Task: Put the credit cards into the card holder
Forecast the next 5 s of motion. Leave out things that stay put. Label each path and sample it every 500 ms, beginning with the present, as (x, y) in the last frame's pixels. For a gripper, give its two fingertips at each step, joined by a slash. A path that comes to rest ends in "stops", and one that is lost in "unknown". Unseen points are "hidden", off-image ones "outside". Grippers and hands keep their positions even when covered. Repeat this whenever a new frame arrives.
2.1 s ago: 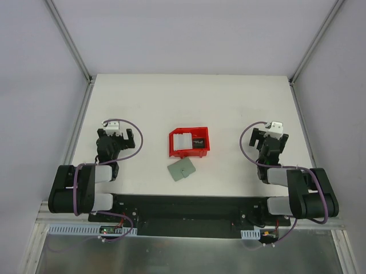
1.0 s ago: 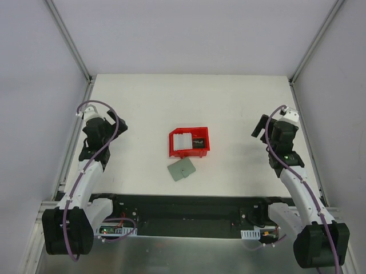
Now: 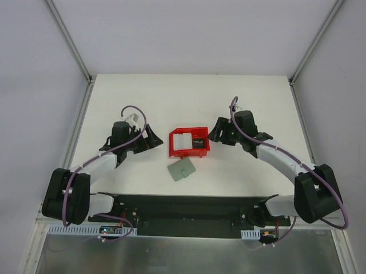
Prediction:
red plastic bin with cards: (189, 142) (189, 142) (189, 141) (189, 141) (190, 139) (190, 139) (190, 139) (190, 139) (190, 138) (190, 135) (190, 133)
robot's left gripper: (149, 145)/(162, 141) (159, 146)/(170, 142) (165, 141)/(176, 137) (168, 135)/(179, 130) (163, 133)/(176, 128) (153, 152)/(166, 147) (156, 169)/(167, 164) (158, 166)/(169, 160) (155, 167)/(167, 160) stops
robot's right gripper: (208, 137)/(218, 139) (204, 137)/(210, 138) (205, 133)/(207, 134) (205, 128)/(206, 128) (209, 119)/(216, 121) (212, 145)/(219, 147) (200, 171)/(205, 171) (184, 161)/(190, 161) (179, 154)/(184, 154) (181, 149)/(187, 149) (183, 148)/(190, 147)

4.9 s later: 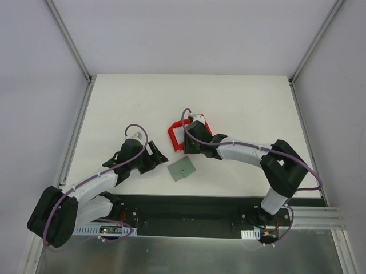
green card holder: (181, 169) (181, 169) (181, 169) (181, 169) (180, 169) (179, 169) (178, 169) (177, 169) (175, 169) stops
robot's left gripper: (156, 165)/(167, 159) (156, 165)/(167, 159) (156, 165)/(168, 159) (163, 167)/(175, 163) (172, 164)/(182, 163) (172, 169)/(177, 169) (173, 169)/(173, 169) (171, 170)/(172, 170) stops
robot's right gripper: (184, 148)/(190, 147) (181, 148)/(187, 147) (181, 152)/(190, 151) (187, 166)/(195, 165) (187, 167)/(192, 166) (185, 165)/(191, 164) (185, 164)/(191, 163) (185, 170)/(191, 169) (178, 171)/(183, 169) stops

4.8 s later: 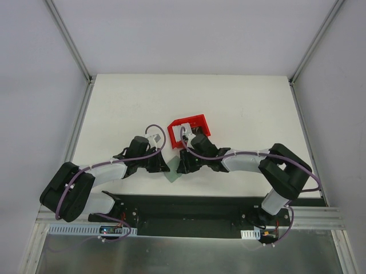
green card holder: (174, 169) (174, 170) (173, 170) (171, 168) (168, 165) (168, 166) (168, 165) (168, 164) (169, 165) stops
robot's left gripper: (169, 169)/(170, 169) (169, 169)/(170, 169) (168, 170)/(169, 170) (166, 170)/(167, 170) (163, 166)/(164, 166) (164, 167)/(165, 167) (164, 166)/(165, 166) (164, 166)/(165, 166) (162, 167)/(165, 167) (157, 167)/(168, 165) (163, 164)/(174, 164)
robot's right gripper: (177, 171)/(181, 170) (175, 171)/(178, 169) (175, 174)/(175, 174) (180, 184)/(182, 182) (180, 176)/(189, 174) (174, 170)/(183, 172) (174, 169)/(181, 171) (175, 171)/(180, 172) (179, 171)/(179, 171) (181, 167)/(181, 167) (176, 163)/(176, 163)

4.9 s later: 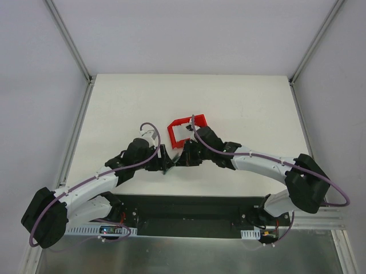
green card holder: (171, 164) (175, 168) (180, 171) (186, 175) (190, 175) (192, 175) (192, 174) (191, 174) (190, 174) (189, 172) (190, 171)
robot's left gripper: (163, 163)/(174, 163) (165, 163)/(174, 163) (161, 159)/(173, 159) (162, 166)/(174, 165) (167, 167)/(178, 166) (167, 169)/(178, 167) (167, 168)/(178, 166) (168, 175)/(177, 171) (173, 182)/(179, 179) (174, 178)/(176, 177) (180, 170)/(180, 170)
robot's right gripper: (177, 164)/(177, 164) (177, 163)/(177, 163) (192, 172)/(192, 172) (211, 176)/(211, 176) (215, 177)/(216, 177) (217, 171)/(217, 171) (216, 170)/(216, 170) (212, 168)/(212, 168) (208, 167)/(208, 167) (205, 169)/(205, 169) (205, 171)/(205, 171)

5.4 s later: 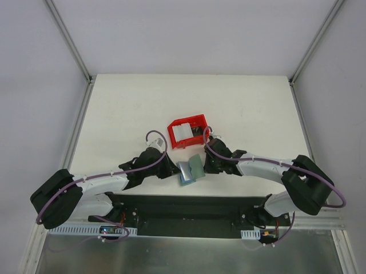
green card holder: (190, 170) (189, 171) (189, 172) (189, 172) (189, 172) (189, 172) (187, 173) (188, 170) (193, 159) (192, 149) (194, 148)
robot's left gripper: (180, 171)/(181, 171) (177, 171)/(178, 171) (180, 170)/(180, 170) (179, 171)/(180, 171) (193, 165)/(195, 165) (194, 166)/(196, 166) (195, 166)/(196, 166) (184, 165)/(192, 164) (162, 166)/(173, 160) (172, 160)/(178, 155) (177, 158)/(181, 154)
robot's right gripper: (204, 171)/(204, 171) (204, 171)/(205, 171) (211, 164)/(220, 165) (201, 166)/(213, 166) (194, 168)/(207, 167) (196, 171)/(208, 170) (197, 171)/(204, 171) (200, 169)/(200, 169) (199, 157)/(199, 157) (199, 149)/(199, 149) (200, 148)/(200, 148)

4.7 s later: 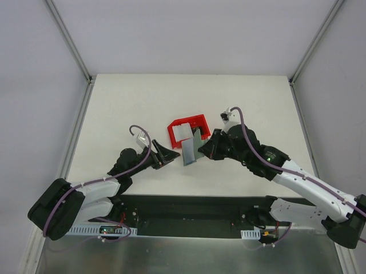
green card holder: (193, 148) (195, 147) (197, 148) (198, 151) (194, 168) (196, 178) (198, 181) stops
robot's left gripper: (174, 157)/(179, 153) (180, 155)/(184, 151) (184, 156)/(187, 151) (186, 155)/(188, 150) (169, 156)/(174, 154) (168, 181)/(177, 178) (179, 173)/(187, 170) (184, 175)/(188, 174) (187, 178)/(188, 177) stops
robot's right gripper: (199, 149)/(199, 149) (201, 149)/(201, 149) (203, 150)/(203, 150) (204, 151)/(204, 151) (199, 165)/(199, 165) (214, 186)/(214, 186) stops

